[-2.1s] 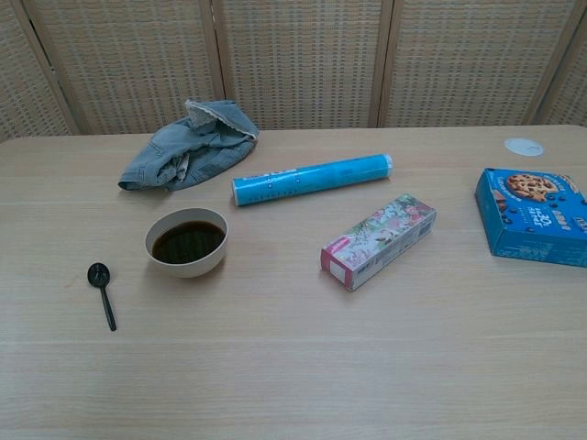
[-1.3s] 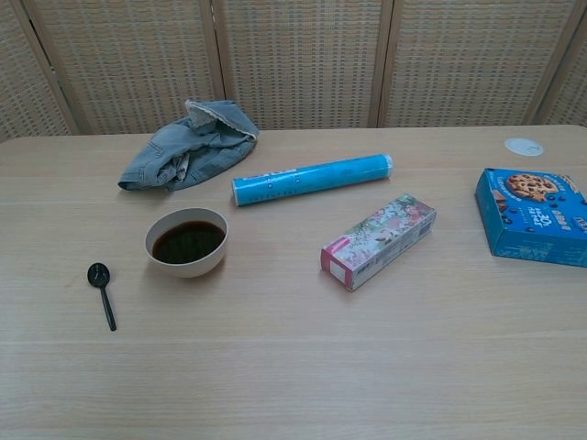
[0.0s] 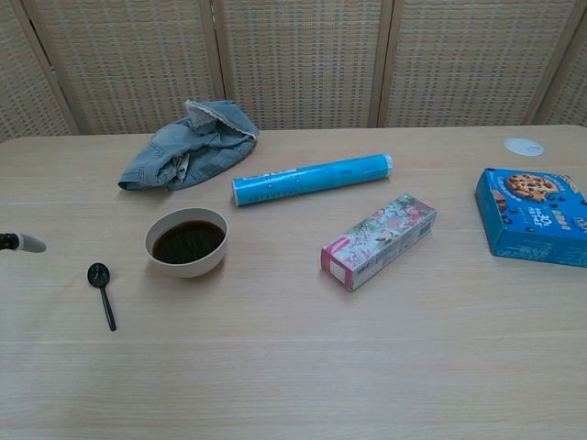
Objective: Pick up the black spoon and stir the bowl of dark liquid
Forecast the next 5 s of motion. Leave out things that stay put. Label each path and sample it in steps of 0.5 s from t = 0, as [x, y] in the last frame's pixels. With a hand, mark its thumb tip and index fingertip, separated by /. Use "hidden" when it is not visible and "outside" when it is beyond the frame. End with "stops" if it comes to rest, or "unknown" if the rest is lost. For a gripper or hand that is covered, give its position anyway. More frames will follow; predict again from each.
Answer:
black spoon: [103, 292] [103, 292] [103, 292] [105, 293] [113, 292] [113, 292] [101, 280] [105, 277] [106, 290] stops
left robot hand: [0, 273]/[45, 247] [3, 284]/[66, 262] [16, 289]/[74, 269] [35, 290]/[90, 271] [49, 283]/[102, 266] [56, 283]/[109, 265] [73, 285]/[124, 268] [79, 287]/[130, 269] [61, 281]/[116, 263] [52, 296]/[111, 277] [42, 314]/[103, 294]

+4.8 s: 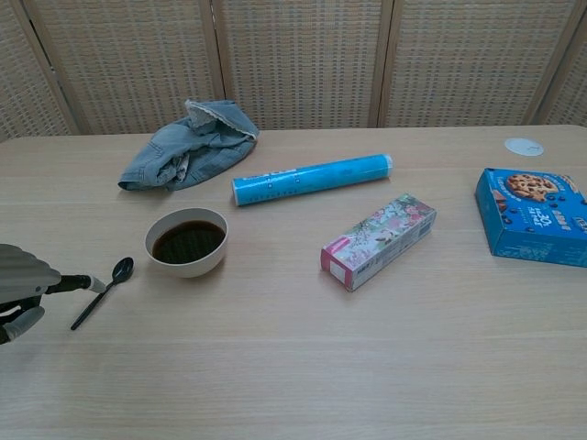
black spoon: [106, 290] [104, 289] [97, 284] [95, 280] [95, 280] [94, 280] [96, 273] stops
left robot hand: [43, 310]/[104, 290] [39, 320]/[101, 299] [23, 316]/[85, 296] [21, 293]/[78, 274] [21, 304]/[82, 285] [15, 312]/[75, 292] [21, 295]/[77, 277] [29, 286]/[77, 256] [33, 263]/[70, 226] [29, 244]/[51, 215] [36, 253]/[48, 233]

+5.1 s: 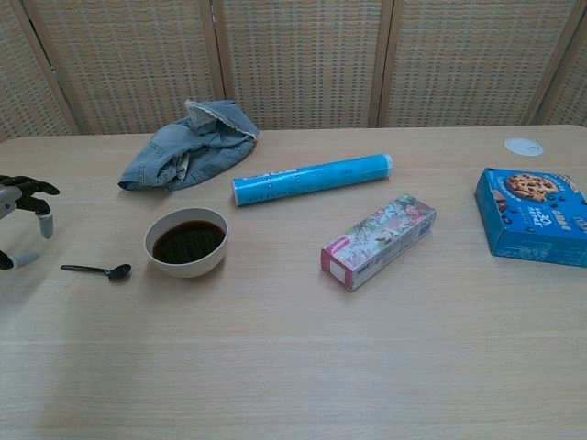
black spoon: [99, 270] [99, 270] [99, 270] [99, 270] [99, 270] [99, 270] [99, 271] [92, 270] [88, 261] [87, 232] [99, 199]
left robot hand: [38, 255]/[48, 236] [54, 263]/[61, 248] [65, 268]/[72, 253] [69, 272]/[75, 258] [72, 272]/[78, 261] [73, 271]/[79, 263] [73, 272]/[78, 265] [69, 264]/[72, 258] [65, 257]/[66, 252] [64, 226]/[62, 219] [77, 183]/[78, 176]

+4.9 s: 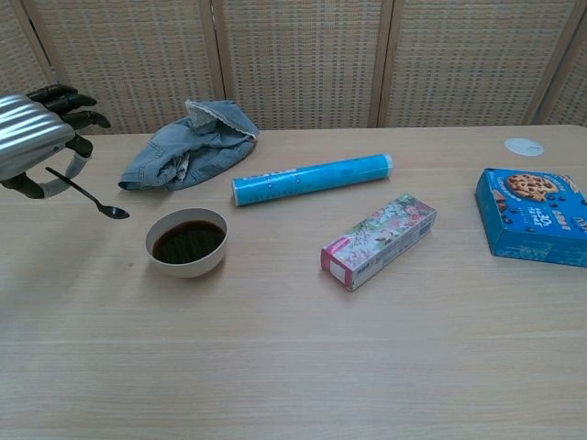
black spoon: [92, 197] [128, 205] [161, 223] [186, 226] [188, 219] [169, 226] [194, 228] [195, 221] [176, 221] [187, 230] [187, 222]
left robot hand: [69, 183]/[70, 176] [110, 180]/[113, 174] [149, 200]/[152, 194] [177, 204]/[179, 198] [178, 197]/[180, 191] [158, 204]/[160, 198] [186, 207]/[188, 201] [186, 199]/[188, 193] [165, 199]/[168, 193] [179, 209]/[182, 202] [176, 201]/[179, 195]

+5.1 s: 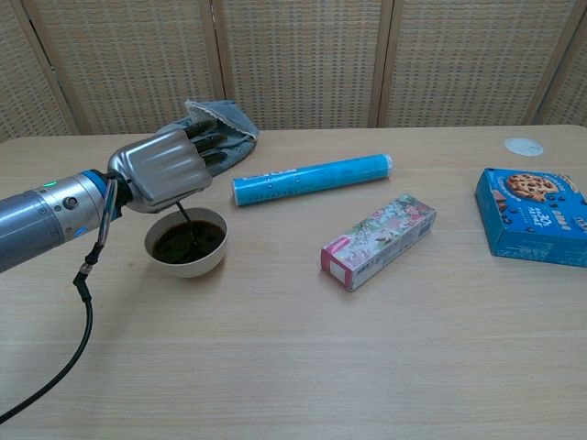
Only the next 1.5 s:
black spoon: [187, 220] [176, 220] [177, 225] [177, 226]
left robot hand: [174, 199]/[177, 192] [158, 203]/[176, 187] [147, 195]/[195, 156] [88, 189]/[136, 124]

